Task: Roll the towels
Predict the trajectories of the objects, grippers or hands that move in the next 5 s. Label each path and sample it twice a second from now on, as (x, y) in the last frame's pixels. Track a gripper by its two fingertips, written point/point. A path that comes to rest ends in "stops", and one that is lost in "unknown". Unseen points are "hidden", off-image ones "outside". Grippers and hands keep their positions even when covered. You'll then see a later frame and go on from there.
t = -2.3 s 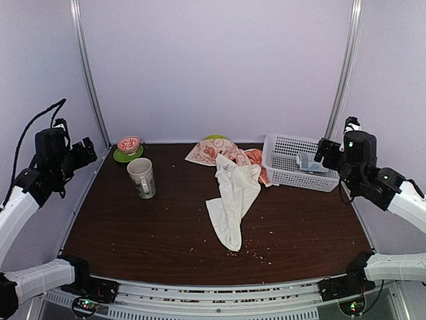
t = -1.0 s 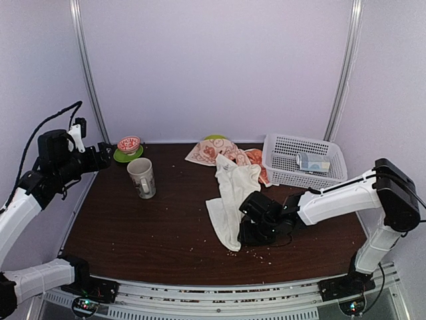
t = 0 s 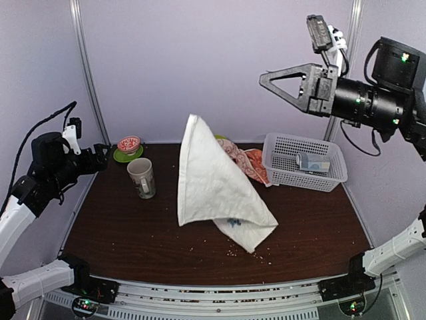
white towel: (217, 191) (230, 250) (232, 262) (232, 262) (232, 262) (224, 261) (205, 197) (179, 223) (171, 233) (166, 237) (166, 234)
robot's left gripper: (87, 152)/(111, 148) (105, 158)/(127, 157) (165, 226)/(182, 231) (177, 247)/(193, 253) (177, 251)/(188, 255) (178, 240)/(179, 240) (196, 127)/(196, 127) (114, 198)/(114, 199) (98, 212)/(99, 212) (98, 216)/(98, 216) (97, 216)/(98, 216)
robot's right gripper: (254, 84)/(254, 84) (258, 204)/(263, 202) (260, 213)/(272, 208) (267, 213)/(279, 207) (270, 208)/(282, 203) (274, 203)/(287, 198) (300, 168)/(312, 168) (268, 191)/(280, 189) (215, 203)/(227, 202) (190, 212)/(201, 211) (192, 215)/(196, 214)

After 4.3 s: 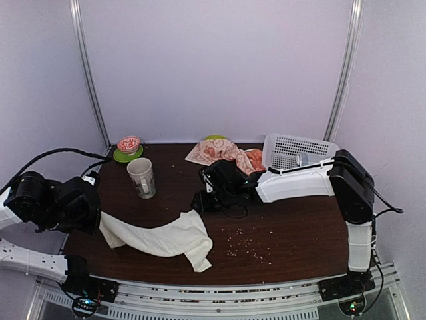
white towel: (166, 238) (166, 235) (166, 232) (200, 191) (225, 200) (215, 237) (206, 247) (201, 248) (199, 248) (203, 239) (210, 230)
robot's left gripper: (98, 216)/(99, 216) (97, 216)/(98, 216) (97, 216)/(98, 216) (111, 187)/(112, 187) (127, 160)/(127, 161) (138, 207)/(138, 207) (121, 210)/(122, 210) (124, 213)/(124, 213) (126, 213)/(126, 213) (124, 212)/(125, 212) (123, 199)/(123, 199)
robot's right gripper: (193, 205)/(204, 204) (190, 215)/(201, 214) (201, 213)/(202, 213) (261, 149)/(261, 149) (322, 147)/(322, 147) (261, 227)/(268, 224) (266, 206)/(279, 204) (244, 213)/(255, 211) (246, 215)/(254, 213) (256, 215)/(257, 215) (294, 166)/(294, 166)

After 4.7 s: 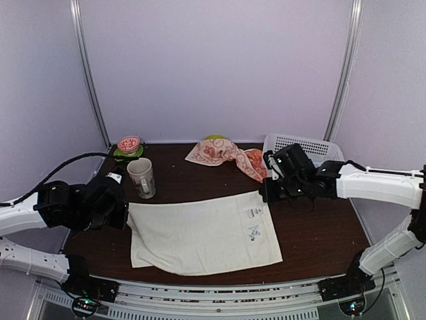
white towel: (205, 235) (213, 227) (220, 219) (227, 213) (230, 213) (230, 221) (230, 221) (230, 224) (233, 217) (236, 238) (233, 226)
robot's left gripper: (124, 208)/(125, 208) (117, 196)/(117, 196) (147, 191)/(148, 191) (155, 187)/(156, 188) (151, 192)/(152, 192) (154, 202)/(154, 202) (157, 203)/(157, 203) (155, 210)/(155, 210) (141, 208)/(141, 208) (156, 204)/(157, 204) (160, 197)/(161, 197)
robot's right gripper: (261, 192)/(262, 191) (328, 158)/(328, 158) (302, 185)/(303, 185) (296, 185)/(296, 185) (300, 185)/(300, 185) (299, 195)/(299, 195) (296, 195)/(296, 195) (297, 205)/(298, 205) (332, 177)/(332, 177) (310, 201)/(311, 201) (302, 196)/(303, 196)

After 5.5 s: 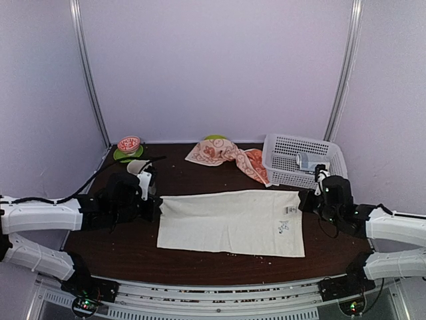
white towel: (234, 223) (232, 230) (231, 234) (230, 236) stops
robot's left gripper: (160, 200)/(161, 200) (155, 211)/(156, 211) (157, 216)/(157, 216) (158, 220)/(158, 220) (148, 226)/(159, 230) (137, 219)/(154, 224) (144, 223)/(161, 225) (143, 230)/(159, 230) stops
robot's right gripper: (300, 193)/(301, 193) (303, 205)/(303, 206) (302, 214)/(302, 214) (299, 221)/(299, 221) (297, 226)/(304, 228) (296, 219)/(308, 222) (297, 228)/(305, 231) (298, 243)/(303, 245) (298, 246)/(300, 246) (298, 246)/(299, 246) (303, 245)/(303, 245)

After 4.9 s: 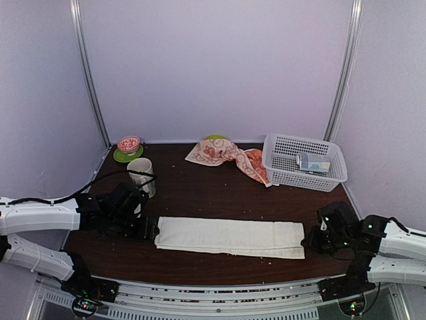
white towel: (231, 237) (232, 240) (229, 240) (224, 239) (218, 240) (211, 242) (208, 242) (210, 241) (211, 240) (222, 235) (224, 233)
robot's left gripper: (143, 230)/(159, 231) (143, 232)/(159, 233) (154, 226)/(171, 228) (155, 234)/(155, 234) (138, 242)/(138, 242) (140, 241)/(140, 240) (130, 230)/(149, 231) (153, 221)/(164, 224) (153, 242)/(160, 244) (161, 238)/(170, 241) (171, 213)/(185, 216)
robot's right gripper: (302, 243)/(303, 243) (303, 256)/(303, 256) (298, 254)/(298, 254) (290, 245)/(290, 245) (281, 231)/(282, 231) (283, 246)/(283, 246) (277, 247)/(292, 245) (271, 222)/(281, 222) (275, 229)/(278, 229) (286, 215)/(291, 215) (288, 211)/(300, 214)

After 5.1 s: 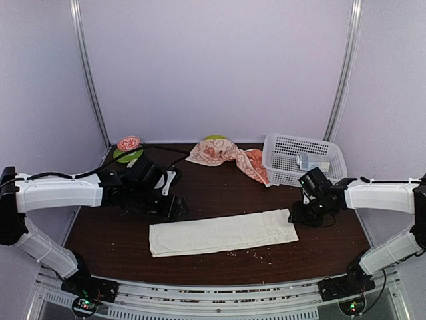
white towel: (224, 233) (224, 233) (225, 234) (232, 230) (227, 230) (211, 234) (202, 235) (200, 236) (198, 237) stops
robot's left gripper: (175, 209)/(189, 213) (172, 219)/(186, 223) (171, 220)/(185, 224) (170, 221)/(184, 225) (170, 222)/(184, 225) (159, 221)/(172, 223) (142, 222)/(157, 222) (140, 224)/(154, 225) (139, 225)/(154, 225) (137, 225)/(152, 226) (149, 232)/(164, 233)
robot's right gripper: (289, 219)/(301, 222) (290, 226)/(296, 228) (294, 229)/(294, 229) (300, 204)/(300, 204) (270, 202)/(270, 202) (216, 214)/(217, 214) (192, 221)/(192, 221) (183, 224)/(183, 224) (177, 231)/(177, 231) (161, 237)/(175, 233) (219, 211)/(230, 210)

